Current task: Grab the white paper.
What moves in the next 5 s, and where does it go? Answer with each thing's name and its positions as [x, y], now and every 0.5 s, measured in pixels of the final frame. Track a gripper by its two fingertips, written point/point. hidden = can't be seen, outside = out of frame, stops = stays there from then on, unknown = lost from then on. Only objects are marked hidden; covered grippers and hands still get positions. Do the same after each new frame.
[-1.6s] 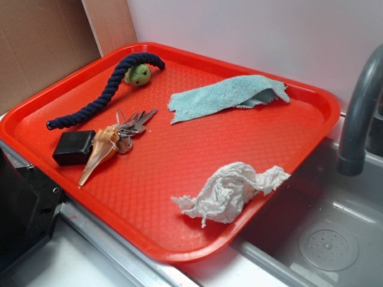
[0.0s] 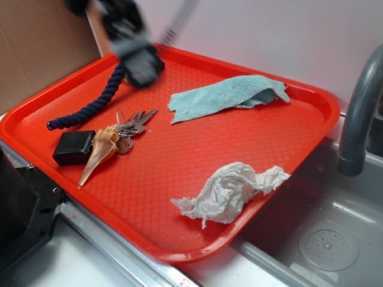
crumpled white paper: [227, 193] [227, 193] [227, 194] [223, 200] [212, 212] stops
robot's right gripper: [142, 58]/[153, 91] [221, 135]/[229, 176] [266, 166]/[276, 204] [260, 196]/[266, 214] [244, 204]/[257, 244] [238, 208]/[250, 241] [247, 188]/[251, 201] [200, 143]/[206, 163] [196, 129]/[208, 174] [194, 189]/[212, 238] [210, 212]/[225, 260]

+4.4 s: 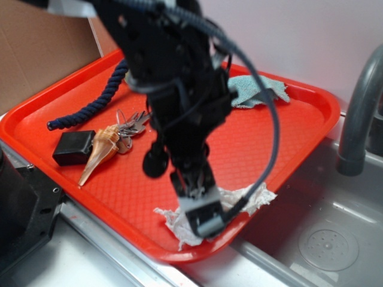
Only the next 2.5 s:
crumpled white paper: [211, 213] [211, 213] [213, 211] [196, 182] [103, 83] [43, 26]
robot's right gripper: [194, 174]/[212, 224] [207, 210]/[222, 259] [214, 217]/[224, 248] [214, 211]/[219, 224] [113, 90]/[122, 98] [53, 14]/[65, 18]

